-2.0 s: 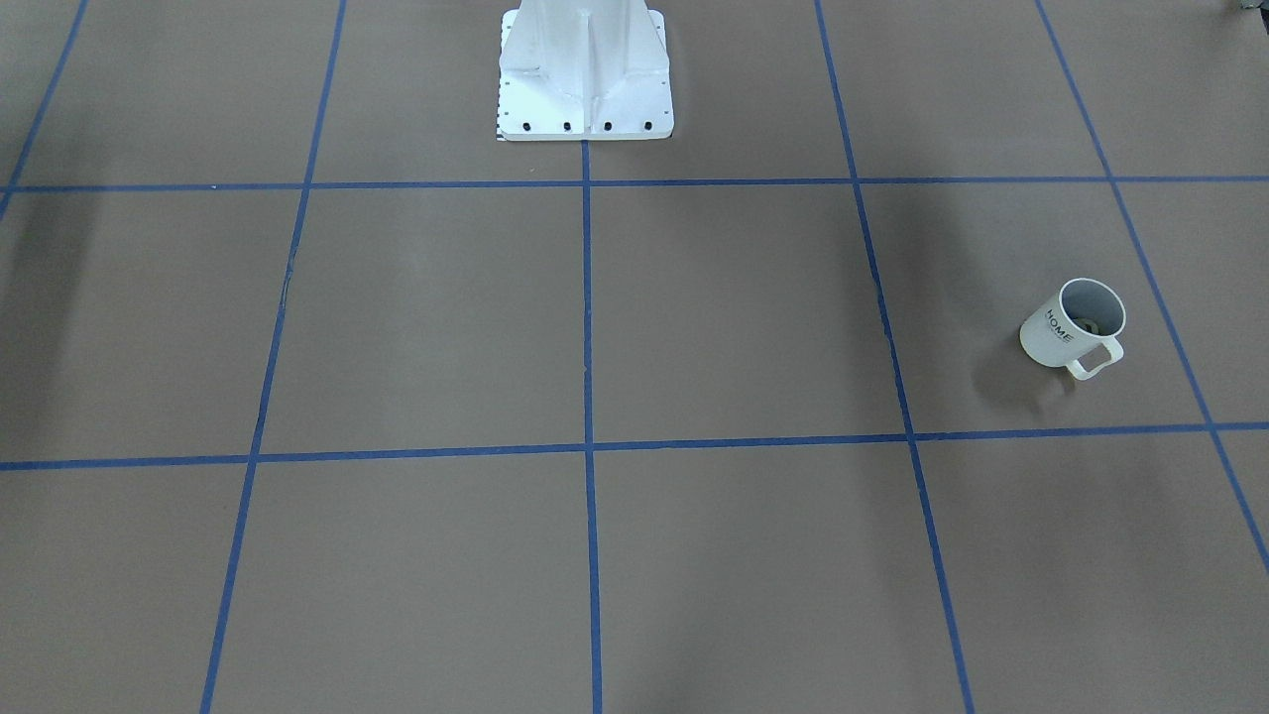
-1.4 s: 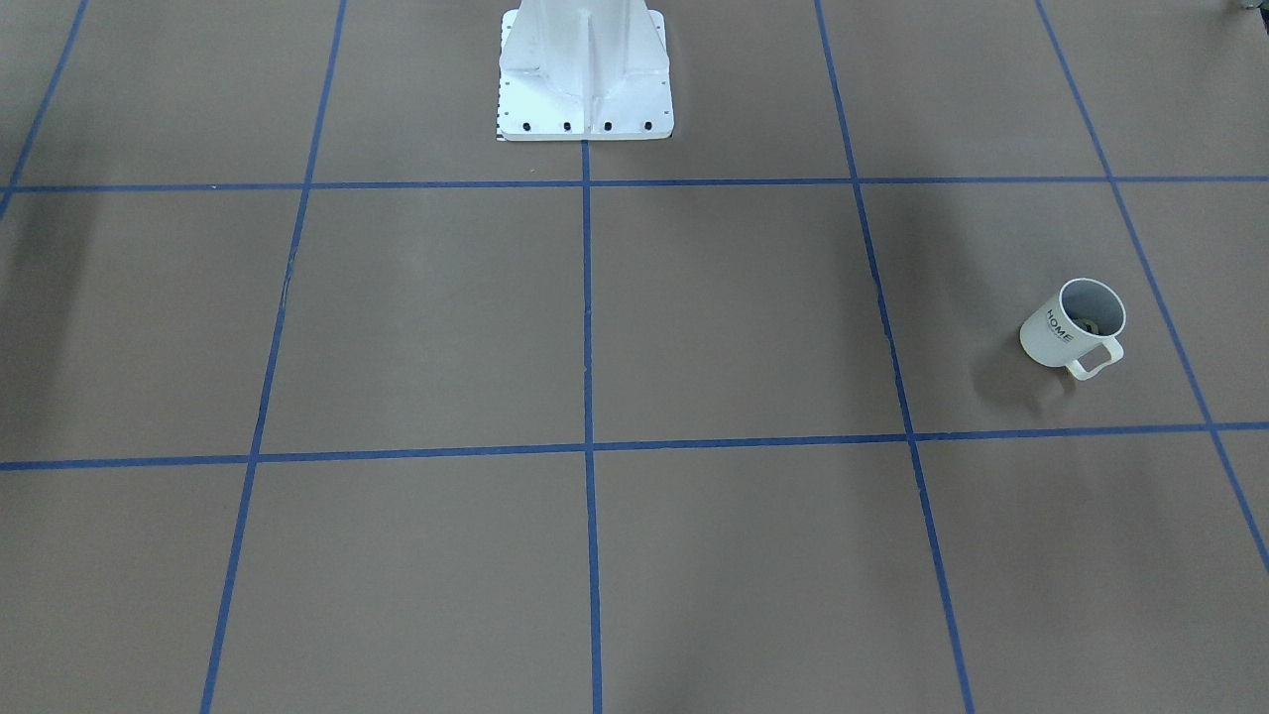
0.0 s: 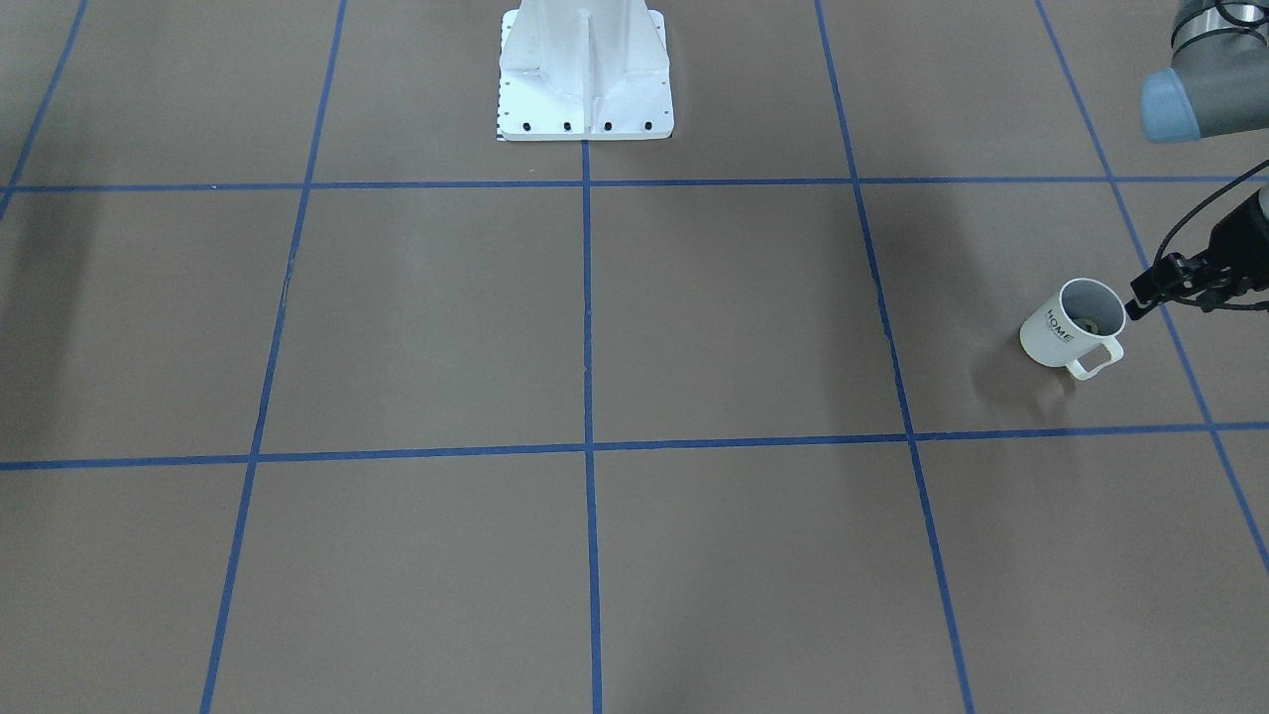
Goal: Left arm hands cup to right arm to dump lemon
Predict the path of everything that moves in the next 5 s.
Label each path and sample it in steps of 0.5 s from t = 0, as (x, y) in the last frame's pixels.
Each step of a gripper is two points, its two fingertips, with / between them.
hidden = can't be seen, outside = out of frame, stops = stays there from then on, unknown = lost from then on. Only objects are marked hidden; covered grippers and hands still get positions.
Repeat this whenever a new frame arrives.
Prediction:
white mug: (1071, 327) (1071, 327) (1071, 327) (1059, 323) (1035, 320) (978, 325) (918, 329) (771, 327) (716, 331) (665, 336) (614, 355)
yellow-green lemon: (1079, 327) (1079, 327) hidden hidden (1048, 316) (989, 321) (926, 325) (776, 327) (718, 334) (665, 342) (612, 359)
robot's left gripper: (1200, 308)/(1133, 314) (1163, 319)/(1100, 324) (1139, 320)/(1083, 325) (1103, 324)/(1090, 325) (1080, 311)/(1078, 311) (1049, 299)/(1046, 299) (960, 312)/(957, 313) (810, 310)/(808, 312) (742, 301)/(739, 303) (697, 315)/(695, 317) (643, 331)/(640, 333)
robot's right gripper: outside outside outside outside outside outside outside outside (138, 356)/(43, 400) (273, 315)/(193, 374) (423, 282)/(354, 342)

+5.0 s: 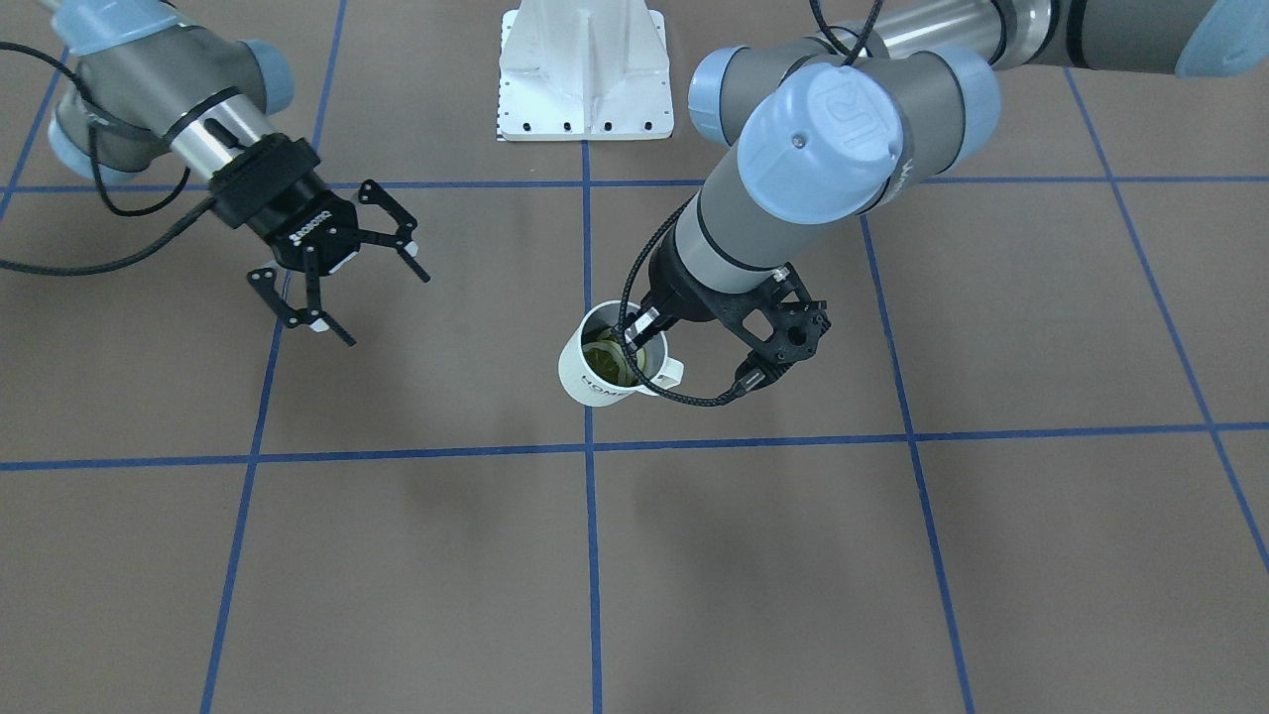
white mug: (613, 355) (594, 345) (575, 333) (553, 314) (531, 295) (522, 286) (514, 278) (508, 272) (508, 270) (503, 272) (498, 276)
yellow-green lemon: (611, 359) (592, 350) (573, 339) (552, 320) (531, 301) (522, 292) (514, 284) (508, 278) (506, 278) (501, 279) (496, 282)
robot's left gripper: (642, 331)/(640, 333) (615, 321)/(612, 323) (594, 306)/(591, 308) (571, 286)/(568, 288) (557, 276)/(554, 278) (544, 266)/(542, 268) (538, 260)/(535, 261) (537, 257)/(534, 259) (538, 255)/(527, 260) (565, 238)/(496, 264) (573, 241)/(500, 270)
robot's right gripper: (426, 281)/(357, 341) (508, 253)/(446, 307) (526, 248)/(466, 301) (528, 251)/(468, 304) (529, 252)/(470, 305) (531, 252)/(472, 304) (531, 253)/(472, 305) (532, 253)/(474, 305) (532, 256)/(477, 305) (530, 259)/(477, 305) (505, 276)/(448, 322)

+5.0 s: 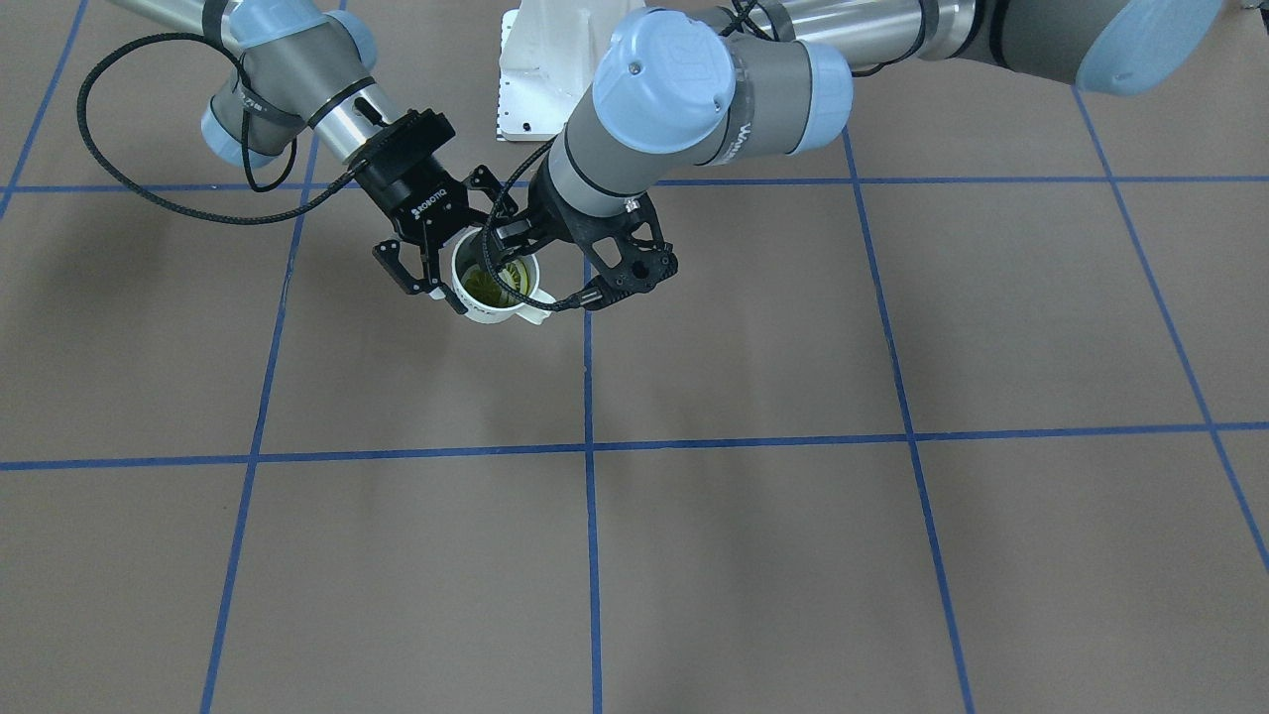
white mug: (498, 276) (246, 331) hidden hidden hidden hidden hidden hidden hidden hidden hidden
yellow-green lemon: (496, 282) (256, 340) hidden hidden hidden hidden hidden hidden hidden hidden hidden
robot's left gripper: (574, 241)/(501, 270) (593, 260)/(520, 292) (599, 264)/(525, 296) (606, 269)/(531, 302) (610, 273)/(535, 307) (610, 275)/(534, 309) (613, 281)/(537, 315) (623, 292)/(547, 327) (632, 304)/(555, 340) (637, 313)/(559, 348) (628, 314)/(547, 347)
robot's right gripper: (503, 277)/(446, 323) (315, 346)/(234, 382) (47, 334)/outside outside outside outside outside outside outside outside outside

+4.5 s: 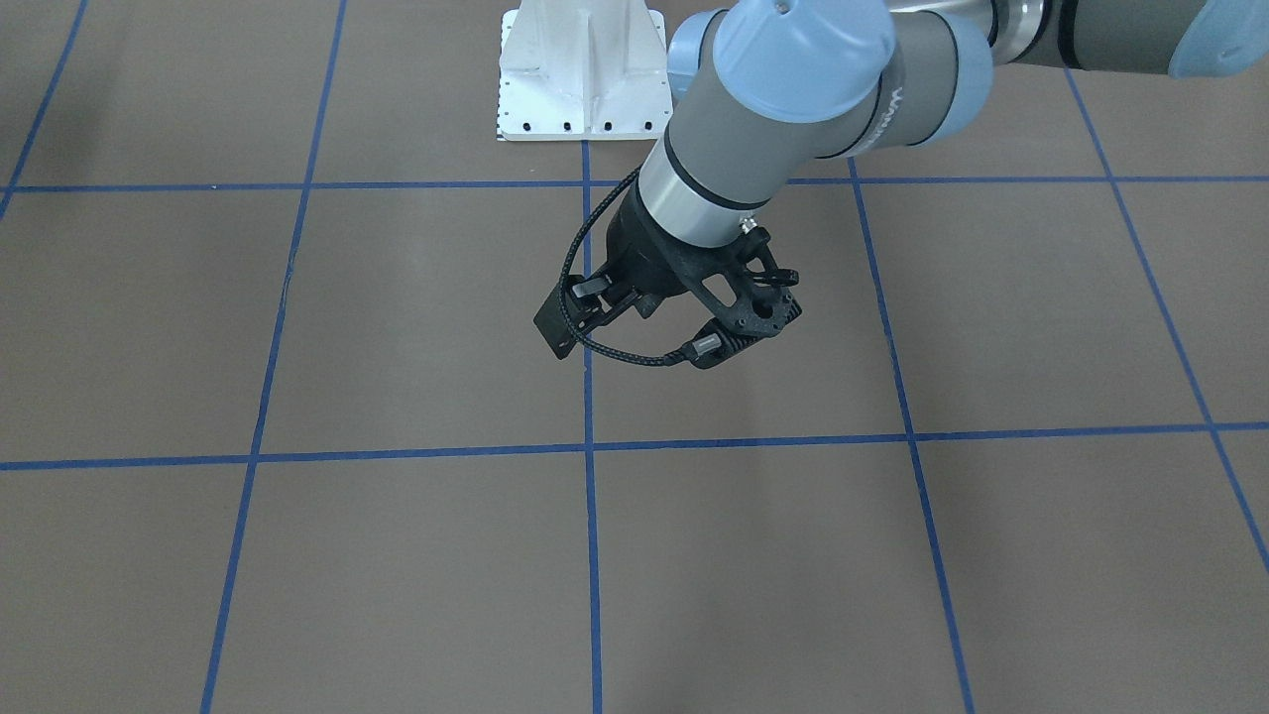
robot's left gripper: (637, 312)/(559, 347) (629, 314)/(548, 348) (618, 311)/(534, 341) (612, 317)/(523, 344) (610, 323)/(520, 350) (610, 326)/(520, 353) (610, 329)/(521, 356) (612, 332)/(524, 360) (614, 334)/(527, 363) (623, 340)/(538, 368) (646, 354)/(562, 376)

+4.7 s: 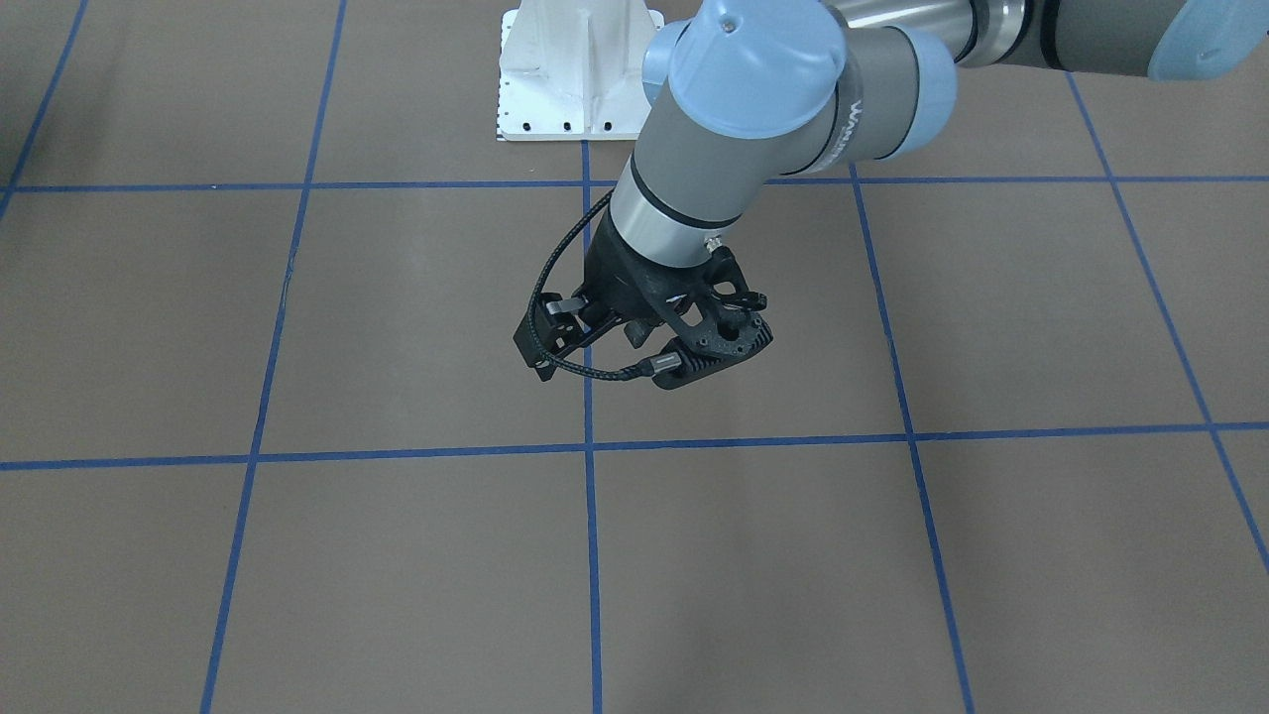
white mug: hidden hidden hidden (38, 441) (250, 385) (441, 333) (480, 314) (489, 318) stops
robot's left gripper: (632, 344)/(548, 371) (660, 365)/(579, 385) (665, 368)/(585, 387) (666, 368)/(586, 387) (668, 366)/(588, 386) (670, 343)/(590, 362) (665, 328)/(585, 344) (638, 312)/(557, 325) (607, 292)/(525, 302) (584, 287)/(510, 296) (562, 304)/(503, 312)
robot's right gripper: outside outside outside (95, 432)/outside (325, 390)/(234, 411) (476, 333)/(398, 352) (512, 316)/(438, 335) (519, 320)/(447, 339) stops

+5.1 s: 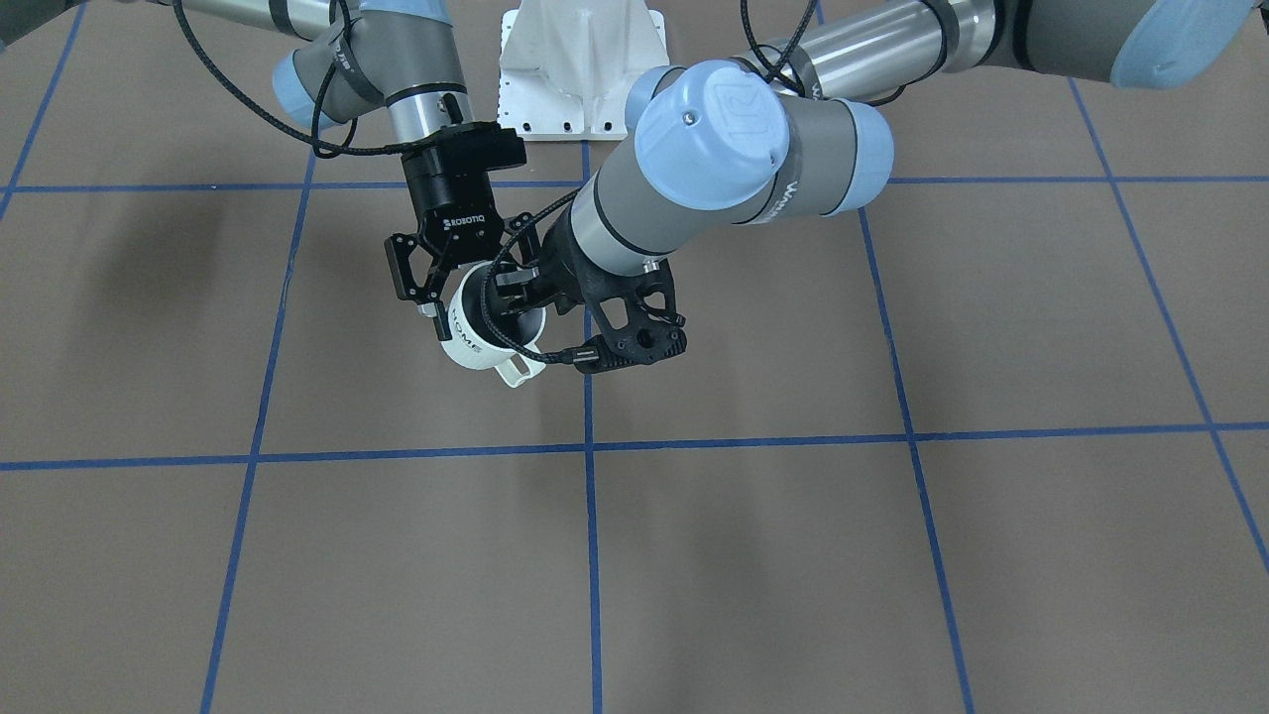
white mug: (492, 319) (492, 319) (492, 319) (492, 319) (492, 320) (494, 323) (513, 339) (532, 356) (607, 376) (761, 404) (915, 431)
robot's left gripper: (555, 308)/(508, 315) (551, 311)/(511, 316) (548, 312)/(515, 316) (547, 314)/(518, 318) (544, 314)/(520, 317) (531, 312)/(527, 312) (533, 314)/(530, 314) (558, 329)/(554, 330) (622, 381)/(619, 381) (758, 454)/(755, 455) (967, 485)/(964, 485)
robot's right gripper: (523, 321)/(450, 340) (523, 320)/(450, 340) (524, 320)/(451, 339) (523, 320)/(451, 339) (523, 321)/(450, 339) (525, 318)/(446, 339) (523, 320)/(441, 341) (521, 322)/(439, 343) (484, 337)/(400, 363) (348, 388)/(254, 422) (189, 390)/(86, 420)

